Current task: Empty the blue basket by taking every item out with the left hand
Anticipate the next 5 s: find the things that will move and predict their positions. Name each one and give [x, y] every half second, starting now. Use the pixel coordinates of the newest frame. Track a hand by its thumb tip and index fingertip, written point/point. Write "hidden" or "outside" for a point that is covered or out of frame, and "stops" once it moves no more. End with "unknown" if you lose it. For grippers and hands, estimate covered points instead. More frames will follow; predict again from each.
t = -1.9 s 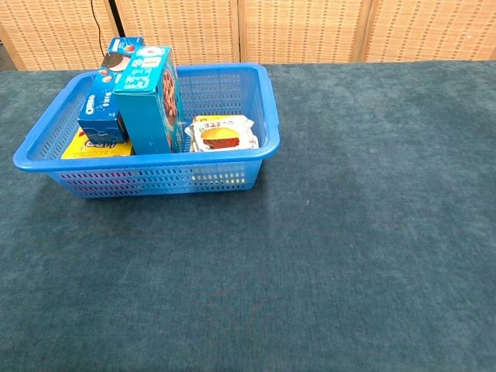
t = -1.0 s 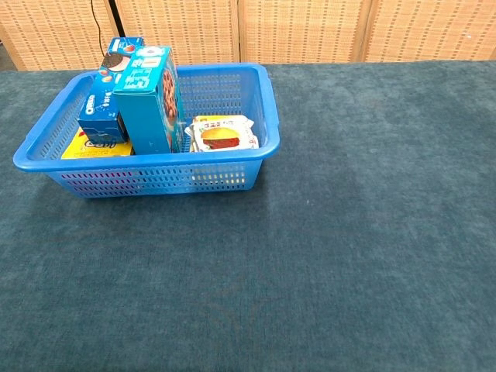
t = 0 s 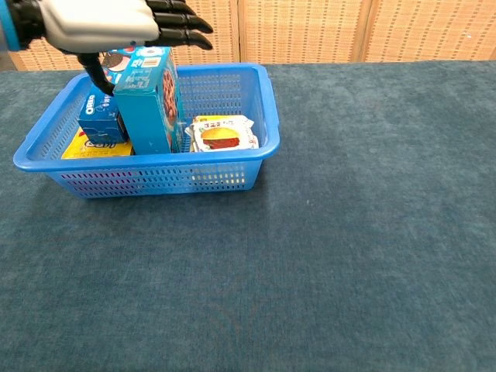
turquoise chocolate chip cookie box: [150, 105] [148, 105] [149, 32] [148, 47] [209, 152] [210, 216] [226, 255] [230, 255] stops
long blue Oreo box: [112, 91] [108, 92] [108, 92] [108, 92] [108, 92] [108, 92] [108, 92] [108, 92] [108, 92] [103, 83] [83, 63]
left five-fingered robot hand: [115, 93]/[211, 47] [122, 132]/[164, 108] outside [37, 53]/[116, 0] [122, 163]/[191, 115] [126, 195]/[184, 139] [47, 119]/[101, 7] [42, 106]/[108, 39] [65, 106]/[131, 69] [72, 95]/[132, 79] [43, 71]/[102, 51]

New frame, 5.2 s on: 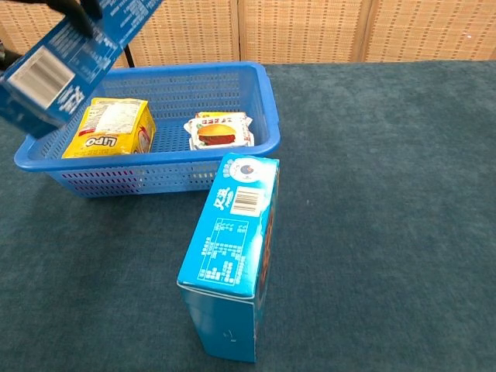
long blue Oreo box: [71, 56] [43, 175] [43, 219] [74, 293] stops
white cake packet: [219, 134] [219, 134] [219, 134] [219, 134] [219, 134] [219, 134] [219, 134] [219, 134] [215, 132] [187, 81] [56, 75]
left five-fingered robot hand: [22, 60]/[90, 36] [0, 194]/[15, 184] [0, 229]/[18, 238] [13, 158]/[34, 74] [87, 108]/[117, 12] [170, 108]/[235, 20] [193, 138]/[244, 63] [206, 148]/[244, 81] [211, 149]/[233, 114] [188, 98]/[195, 67] [67, 69]/[70, 33]

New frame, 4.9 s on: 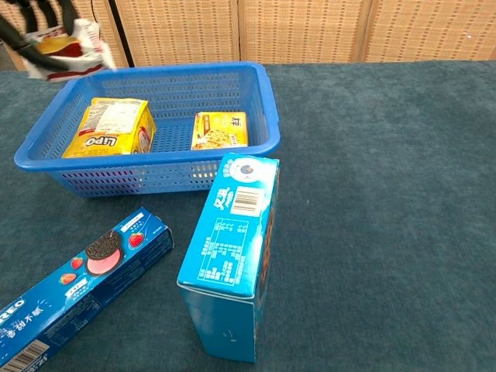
white cake packet: [68, 51] [6, 172] [2, 180] stops
yellow cracker packet: [220, 139] [220, 139] [220, 139] [220, 139] [220, 139] [220, 139] [201, 114] [152, 54] [54, 56] [11, 126] [13, 143]
left five-fingered robot hand: [67, 69]/[70, 33] outside [45, 102]/[84, 7] [159, 139]/[198, 67] [209, 151]/[235, 90] [210, 154]/[232, 102] [186, 133]/[211, 87] [145, 75]/[163, 25] outside outside [41, 100]/[77, 10]

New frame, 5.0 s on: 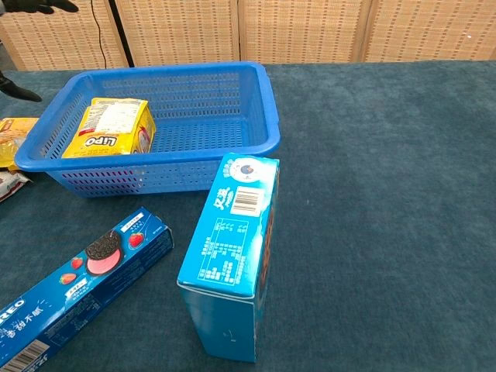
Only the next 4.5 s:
yellow and red Lipo bag: [110, 136] [110, 136] [132, 135] [145, 133] [145, 133] [145, 133] [146, 136] [123, 80] [22, 31] [0, 113]
left five-fingered robot hand: [41, 100]/[77, 10] [84, 123]/[148, 61] [120, 134]/[183, 73] [174, 98]/[229, 17] [95, 132]/[164, 71] [101, 156]/[172, 103] [111, 158]/[184, 108] [115, 110]/[165, 68] outside outside

